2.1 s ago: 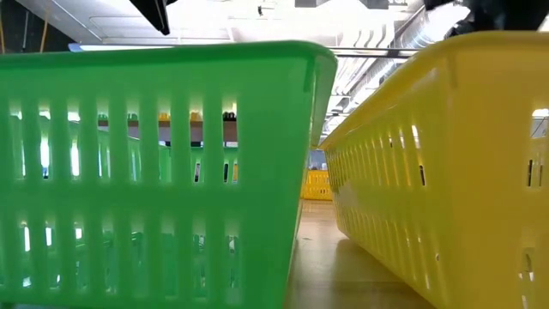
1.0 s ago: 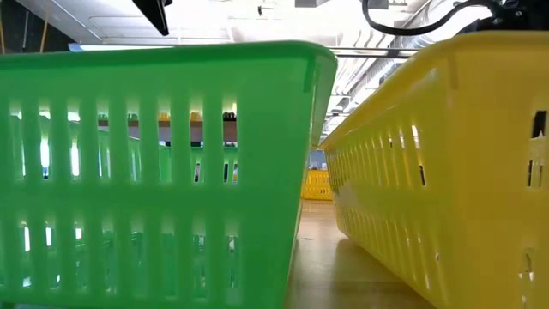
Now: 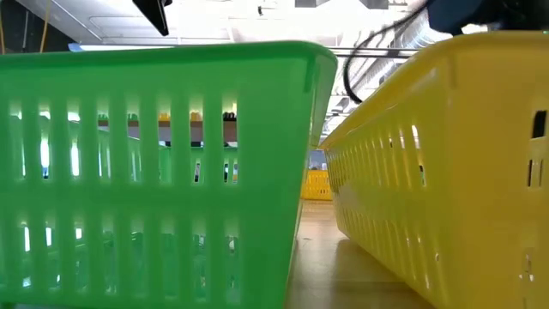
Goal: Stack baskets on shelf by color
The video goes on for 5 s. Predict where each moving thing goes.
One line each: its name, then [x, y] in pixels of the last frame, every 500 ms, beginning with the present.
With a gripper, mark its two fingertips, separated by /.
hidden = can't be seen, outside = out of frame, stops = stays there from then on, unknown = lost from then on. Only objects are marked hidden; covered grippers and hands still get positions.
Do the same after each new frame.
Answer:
black plastic basket: hidden [433, 116] [379, 77] [347, 57] [330, 42] [301, 30] [271, 33] [252, 48] [243, 65] [238, 85] [235, 95]
robot's right gripper: [540, 176]/[539, 176] [449, 100]/[449, 100] [370, 48]/[370, 48] [341, 30]/[341, 30] [327, 23]/[327, 23] outside [269, 10]/[269, 10] [252, 30]/[252, 30] [245, 52]/[245, 52] [247, 64]/[247, 64] [249, 66]/[249, 66]

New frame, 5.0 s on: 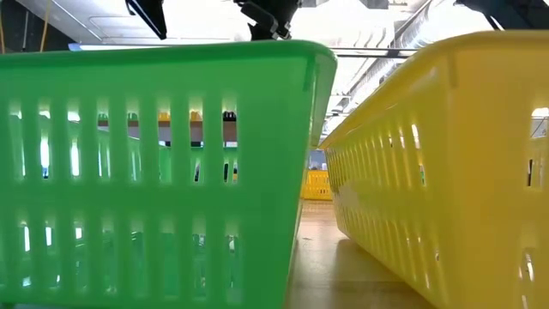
robot's left gripper: [164, 39]/[164, 34] [164, 39]/[164, 34] [163, 39]/[163, 35] [163, 39]/[163, 35] [163, 39]/[163, 35] [163, 39]/[163, 35] [163, 39]/[163, 35] [163, 39]/[163, 36] [158, 48]/[156, 44] [149, 44]/[142, 38] [154, 6]/outside
robot's right gripper: [249, 66]/[249, 66] [246, 64]/[249, 64] [249, 54]/[252, 54] [256, 69]/[261, 71] [255, 94]/[259, 95] [250, 89]/[254, 90] [254, 102]/[258, 103] [253, 86]/[257, 87] [273, 81]/[278, 83] [303, 80]/[308, 80] [298, 70]/[303, 70]

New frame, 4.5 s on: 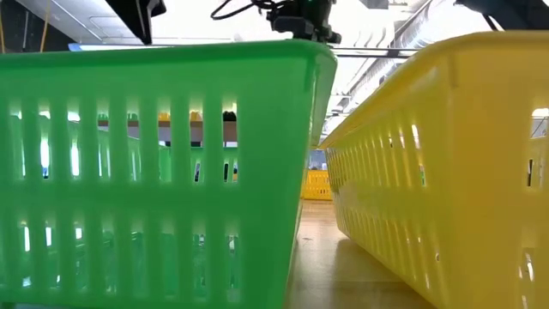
green plastic basket: [142, 176] [142, 176] [142, 176] [142, 176] [142, 176] [142, 176] [142, 176] [141, 167] [139, 124] [137, 80] [136, 45]
robot's left gripper: [149, 44]/[142, 38] [154, 6]/outside outside outside outside outside [60, 16]/outside [52, 150]/outside [46, 138]/[38, 136] [75, 23]/[74, 23] [103, 34]/[103, 34]
robot's right gripper: [303, 80]/[308, 80] [298, 70]/[303, 70] [304, 58]/[309, 59] [320, 14]/[325, 17] stops

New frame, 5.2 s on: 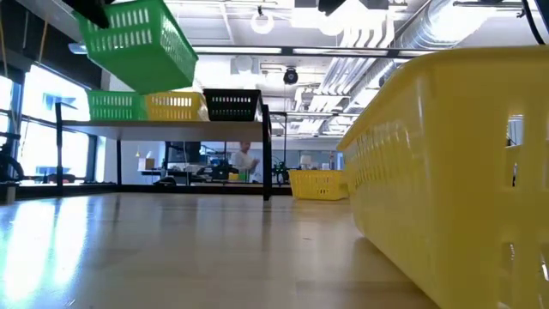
green plastic basket: [136, 44] [130, 48] [125, 55] [125, 70] [125, 81] [123, 85] [121, 97] [121, 103] stops
robot's left gripper: [109, 27]/[109, 27] [103, 35]/[103, 35] [100, 46]/[100, 46] [109, 62]/[109, 62] [116, 75]/[116, 75] [114, 79]/[113, 79] [111, 79]/[108, 80] [125, 66]/[126, 64] [125, 80]/[129, 79] [127, 87]/[132, 87] [121, 93]/[124, 93]

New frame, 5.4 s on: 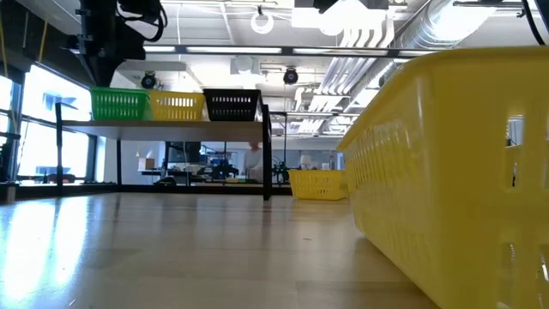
yellow plastic basket: [477, 177] [477, 177] [477, 177] [477, 177] [477, 177] [477, 177] [477, 177] [477, 177] [477, 177] [449, 118] [331, 56]
robot's left gripper: [103, 91]/[104, 91] [91, 89]/[92, 90] [84, 86]/[85, 86] [128, 67]/[129, 67] [154, 42]/[154, 41] [142, 27]/[142, 19] [128, 13]/outside [121, 10]/outside [121, 10]/outside [121, 10]/outside [120, 27]/[117, 15]
robot's right gripper: [316, 8]/[320, 12] [317, 9]/[320, 12] [317, 8]/[320, 12] outside outside outside outside outside outside outside [386, 1]/[386, 2]

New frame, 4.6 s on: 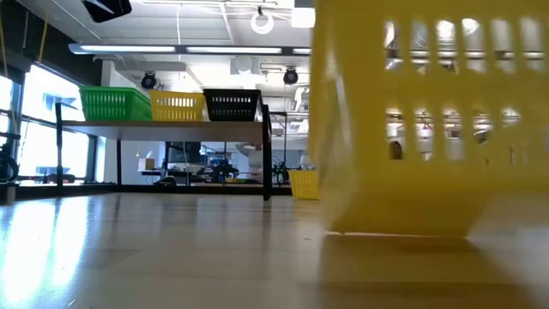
yellow plastic basket: [442, 103] [304, 45] [254, 30] [236, 34] [233, 47] [236, 60] [232, 65] [232, 68] [229, 69] [209, 76] [190, 82]
robot's left gripper: [119, 11]/outside [124, 30]/[122, 19] [133, 36]/[138, 27] [133, 37]/[140, 28] [157, 36]/[168, 25] [162, 38]/[175, 27] [176, 61]/[190, 52] [184, 73]/[198, 65] [190, 79]/[196, 76] [195, 78]/[196, 78] [190, 79]/[190, 79]
robot's right gripper: outside outside [282, 4]/[282, 4] [253, 21]/[253, 21] [257, 29]/[257, 29] [268, 60]/[268, 60] [263, 63]/[263, 63] [261, 65]/[261, 65] [260, 63]/[260, 63] [256, 62]/[256, 62] [258, 51]/[262, 59]

